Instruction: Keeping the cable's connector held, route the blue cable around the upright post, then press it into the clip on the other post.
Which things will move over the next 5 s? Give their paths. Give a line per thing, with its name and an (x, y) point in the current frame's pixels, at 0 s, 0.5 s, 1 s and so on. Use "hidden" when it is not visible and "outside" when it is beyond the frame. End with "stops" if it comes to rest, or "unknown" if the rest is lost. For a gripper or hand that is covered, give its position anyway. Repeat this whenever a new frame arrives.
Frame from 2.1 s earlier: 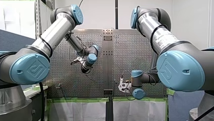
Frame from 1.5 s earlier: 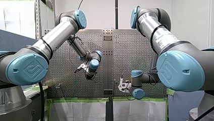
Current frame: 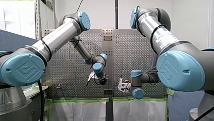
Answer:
robot's left gripper: (105, 83) (108, 83) (110, 83) (112, 83) (112, 83) (111, 82) (112, 82) (112, 85) stops
robot's right gripper: (127, 84) (126, 84) (126, 84) (126, 84) (126, 84) (126, 84) (126, 84) (126, 85) (128, 87) (130, 86) (132, 85)

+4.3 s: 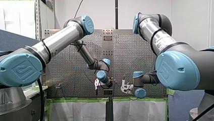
thin blue cable: (86, 76) (87, 76) (88, 76) (89, 77) (89, 77) (90, 77) stops
robot's left gripper: (111, 85) (112, 85) (111, 86) (112, 86) (113, 85) (112, 85) (111, 83) (109, 83) (108, 82) (107, 81) (109, 81)
robot's right gripper: (129, 86) (132, 85) (133, 85) (135, 84) (137, 83) (138, 83) (138, 82) (139, 80) stops

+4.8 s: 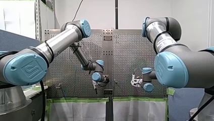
robot's left gripper: (108, 80) (108, 83) (111, 84) (113, 85) (114, 84) (114, 84) (114, 84) (113, 80) (110, 74) (107, 68) (105, 63)

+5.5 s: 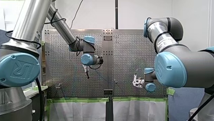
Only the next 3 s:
robot's left gripper: (102, 60) (99, 56) (96, 58) (95, 61) stops

